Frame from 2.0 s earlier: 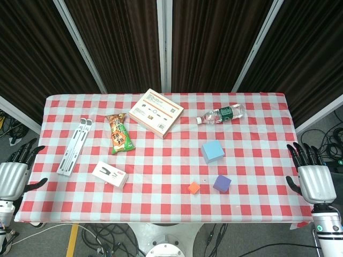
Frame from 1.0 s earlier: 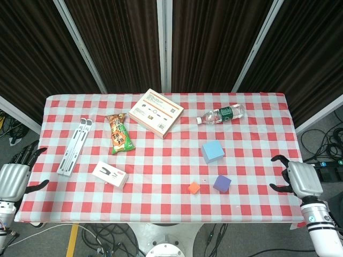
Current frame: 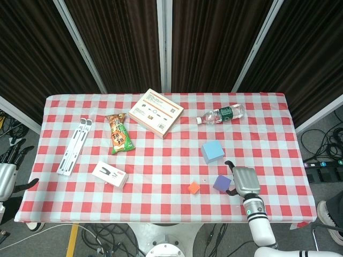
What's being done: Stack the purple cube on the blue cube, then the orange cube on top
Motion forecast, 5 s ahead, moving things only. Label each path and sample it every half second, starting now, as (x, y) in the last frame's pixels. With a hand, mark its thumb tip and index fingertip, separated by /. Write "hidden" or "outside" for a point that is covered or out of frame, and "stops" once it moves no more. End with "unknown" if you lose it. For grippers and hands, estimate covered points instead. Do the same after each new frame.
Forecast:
purple cube: (222, 184) (222, 184) (222, 184) (221, 184) (221, 184) (222, 183) (224, 182) (225, 182) (225, 182) (225, 180) (226, 157)
right hand: (227, 191)/(225, 163) (226, 192)/(224, 163) (226, 192)/(224, 162) (226, 193)/(223, 164) (222, 194)/(219, 165) (224, 192)/(221, 162) (228, 189)/(226, 160) (228, 192)/(225, 170) (225, 190)/(223, 173) (225, 187)/(223, 171) (226, 165)/(225, 148)

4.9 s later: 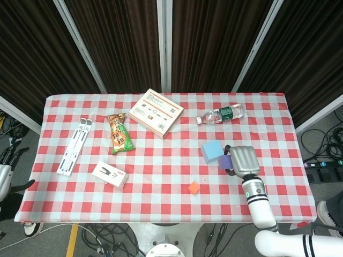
purple cube: (226, 162) (224, 146) (222, 144) (216, 147) (216, 148) (216, 148) (216, 148) hidden (216, 148) stops
right hand: (226, 170)/(226, 153) (225, 153)/(222, 137) (224, 150)/(219, 135) (219, 153)/(213, 138) (219, 153)/(212, 137) (218, 154)/(210, 134) (215, 161)/(204, 140) (211, 178)/(197, 159) (207, 188)/(191, 173) (204, 193)/(188, 178) (202, 194)/(188, 181)

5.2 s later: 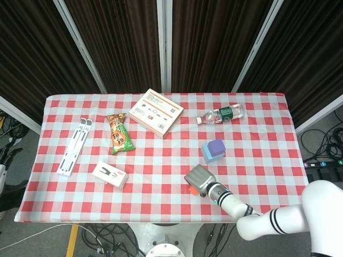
orange cube: (195, 189) (195, 189) (194, 184) (200, 162) (212, 142) (223, 143) (225, 144) (222, 145) (221, 146) stops
right hand: (201, 194)/(189, 183) (200, 193)/(190, 184) (200, 188)/(190, 179) (206, 166)/(197, 156) (217, 148)/(211, 135) (228, 148)/(223, 137) (229, 149)/(224, 137) (226, 150)/(221, 138) (225, 151)/(220, 140) stops

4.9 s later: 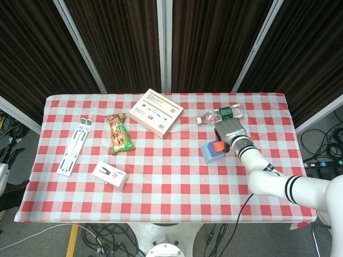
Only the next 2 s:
left hand: (29, 180)/(25, 149) (29, 180)/(25, 149) (29, 180)/(25, 148) (33, 178)/(28, 146) (36, 178)/(32, 145)
right hand: (224, 151)/(219, 139) (225, 150)/(217, 133) (224, 147)/(215, 128) (247, 140)/(239, 116) (272, 145)/(265, 114)

